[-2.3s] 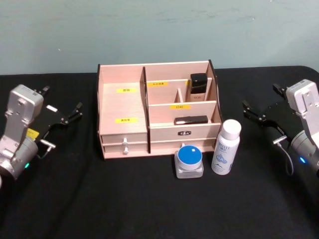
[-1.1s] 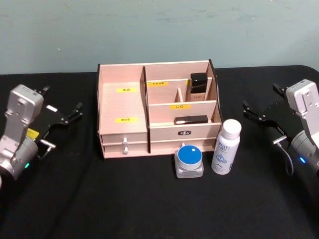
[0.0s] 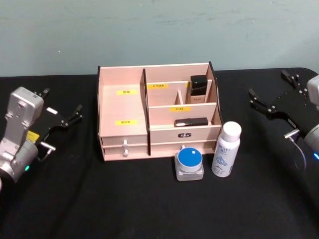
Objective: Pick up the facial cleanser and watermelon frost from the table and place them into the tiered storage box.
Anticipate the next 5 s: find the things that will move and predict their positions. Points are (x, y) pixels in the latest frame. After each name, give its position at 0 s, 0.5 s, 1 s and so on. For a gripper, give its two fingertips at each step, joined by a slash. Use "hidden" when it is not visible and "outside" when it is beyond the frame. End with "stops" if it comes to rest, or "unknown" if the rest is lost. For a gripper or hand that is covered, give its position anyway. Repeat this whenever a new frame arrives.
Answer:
white bottle: (226, 148) (226, 148) (226, 148) (226, 148) (226, 148) (226, 148) (226, 148) (226, 148) (226, 148) (227, 145) (227, 128)
robot's right gripper: (252, 91)/(283, 73) (244, 91)/(277, 69) (225, 132)/(254, 108) (224, 151)/(249, 130) (218, 153)/(242, 132) (212, 149)/(235, 129) (211, 147)/(235, 127) (215, 143)/(231, 130) (216, 142)/(230, 130) (216, 142)/(230, 130) (216, 123)/(231, 110)

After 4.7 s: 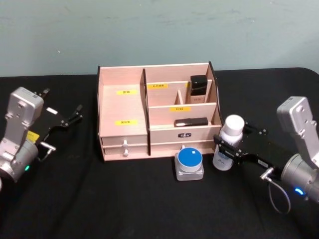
white bottle: (228, 142) (215, 114) (193, 91) (177, 78) (174, 70) (171, 72) (168, 74) (167, 78) (167, 84) (167, 89) (164, 89)
robot's right gripper: (217, 136)/(232, 124) (207, 106)/(222, 91) (175, 85)/(190, 69) (160, 74)/(174, 59) (163, 67)/(177, 53) (159, 68)/(173, 54) (156, 70)/(170, 57) (155, 74)/(169, 61) (156, 80)/(169, 67) (156, 85)/(168, 72) (154, 87)/(171, 70)

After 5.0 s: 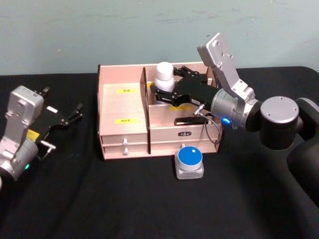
robot's right gripper: (154, 87)/(171, 70) (154, 87)/(175, 65) (164, 100)/(186, 75) (175, 141)/(198, 116) (182, 169)/(205, 146) (188, 170)/(211, 148) (185, 171)/(207, 150) (179, 171)/(201, 149) (176, 170)/(198, 148) stops

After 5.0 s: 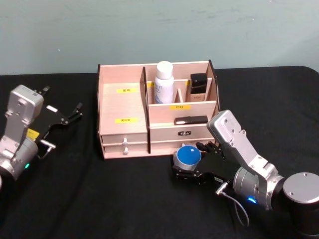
clear jar with blue lid: (187, 162) (187, 162) (187, 164) (185, 158) (163, 145) (137, 123) (128, 109) (129, 105) (129, 105) (128, 106) (128, 108)
robot's right gripper: (177, 169)/(199, 147) (179, 166)/(197, 148) (179, 166)/(196, 149) (178, 161)/(195, 144) (159, 149)/(175, 130) (127, 124)/(143, 104) (119, 111)/(135, 93) (120, 107)/(136, 90) (120, 108)/(136, 90) (120, 108)/(136, 91) (118, 110)/(137, 89)

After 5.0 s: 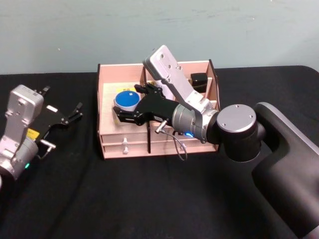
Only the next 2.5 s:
robot's right gripper: (118, 110)/(137, 89) (121, 99)/(144, 75) (170, 57)/(201, 33) (234, 55)/(270, 37) (250, 80)/(283, 66) (247, 85)/(279, 71)

